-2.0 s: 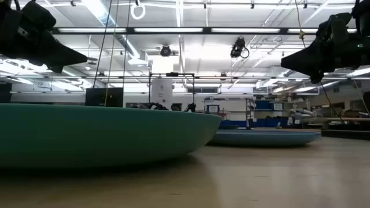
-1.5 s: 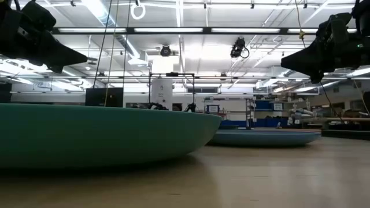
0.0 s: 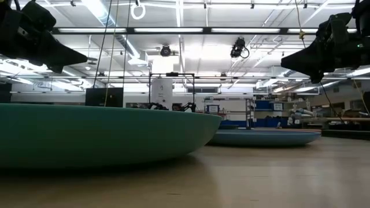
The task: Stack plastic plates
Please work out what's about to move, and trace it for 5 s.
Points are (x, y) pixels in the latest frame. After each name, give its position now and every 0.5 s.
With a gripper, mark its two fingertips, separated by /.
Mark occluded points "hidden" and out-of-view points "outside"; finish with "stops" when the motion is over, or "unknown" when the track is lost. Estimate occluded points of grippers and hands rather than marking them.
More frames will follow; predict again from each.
large green plate: (87, 136) (87, 136) (87, 136) (87, 136) (87, 136) (87, 136) (87, 136) (87, 136) (87, 136) (85, 136) (85, 128)
robot's left gripper: (87, 60)/(86, 59) (87, 60)/(86, 59) (90, 38)/(90, 37) (90, 21)/(89, 19) (90, 6)/(89, 5) outside (106, 2)/(105, 1) (108, 9)/(106, 3) (108, 10)/(105, 2) (109, 12)/(106, 3) (110, 15)/(108, 8)
robot's right gripper: (281, 61)/(281, 65) (281, 61)/(281, 65) (281, 59)/(280, 63) (283, 30)/(282, 35) (278, 40)/(277, 46) (261, 37)/(260, 43) (219, 16)/(218, 23) (186, 23)/(183, 30) (209, 60)/(187, 66) (223, 111)/(198, 105) (219, 146)/(196, 134)

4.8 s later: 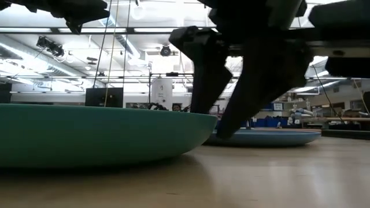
large green plate: (83, 136) (88, 117) (92, 98) (158, 101) (224, 104) (241, 113) (245, 121) (245, 127) stops
robot's right gripper: (217, 135)/(192, 123) (207, 139)/(196, 132) (184, 107)/(182, 105) (212, 86)/(210, 85) (253, 105)/(251, 104) (264, 108)/(263, 108) (267, 125)/(265, 124) (273, 128)/(268, 125) (292, 124)/(285, 121) (289, 100)/(283, 99) (281, 91)/(278, 90)

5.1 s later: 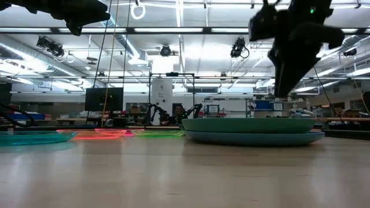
large green plate: (248, 127) (249, 127) (258, 126) stops
robot's right gripper: (281, 99)/(278, 98) (306, 125)/(303, 122) (301, 114)/(299, 112) (300, 118)/(300, 117) (302, 132)/(301, 131) (302, 139)/(301, 138) (299, 137)/(299, 136) (283, 119)/(281, 117) (251, 117)/(250, 115) (241, 124)/(237, 120) (235, 127)/(231, 124)

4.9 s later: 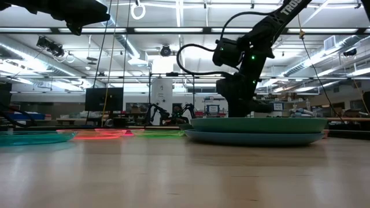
dark gray-green plate: (209, 128) (210, 127) (211, 125) (210, 112) (215, 100) (227, 97) (243, 101) (254, 105) hidden hidden hidden
robot's left gripper: (110, 17)/(107, 10) (110, 17)/(107, 10) (110, 17)/(107, 10) (110, 17)/(107, 10) (110, 18)/(107, 10) (110, 18)/(107, 11) (110, 18)/(107, 11) (110, 19)/(107, 12) (111, 23)/(109, 16) (111, 27)/(109, 16) (111, 27)/(109, 16)
robot's right gripper: (234, 125)/(230, 122) (232, 134)/(229, 131) (229, 130)/(228, 129) (226, 116)/(225, 116) (229, 99)/(228, 98) (248, 99)/(247, 98) (272, 100)/(270, 100) (284, 113)/(282, 112) (291, 114)/(283, 113) (283, 93)/(275, 93) (273, 69)/(267, 71)

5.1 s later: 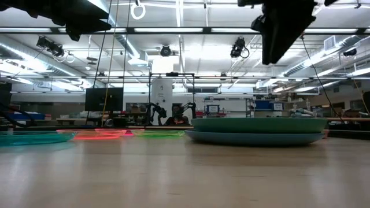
robot's left gripper: (111, 27)/(109, 16) (111, 28)/(109, 17) (110, 23)/(107, 11) (110, 24)/(106, 13) (112, 30)/(110, 21) (115, 31)/(112, 21) (121, 30)/(118, 22) (124, 34)/(120, 24) (120, 39)/(118, 29) (121, 46)/(120, 40) (121, 47)/(120, 41)
robot's right gripper: (272, 63)/(266, 65) (273, 48)/(268, 50) (273, 35)/(270, 37) (283, 49)/(281, 50) (292, 76)/(291, 75) (298, 96)/(299, 95) (294, 105)/(295, 104) (296, 120)/(297, 118) (299, 133)/(298, 131) (300, 140)/(299, 138) (300, 138)/(300, 138)

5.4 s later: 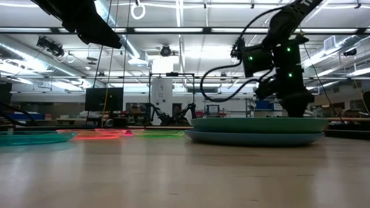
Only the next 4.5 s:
terracotta orange plate: hidden hidden (261, 92) (253, 83) (245, 74) (242, 72) (246, 83) (254, 98) (258, 105) hidden
robot's right gripper: (296, 128)/(296, 128) (272, 106)/(272, 106) (263, 90)/(263, 90) (259, 74)/(259, 74) (252, 65)/(252, 65) (244, 56)/(244, 56) (252, 72)/(252, 72) (263, 92)/(263, 92) (272, 105)/(271, 105) (273, 99)/(271, 99)

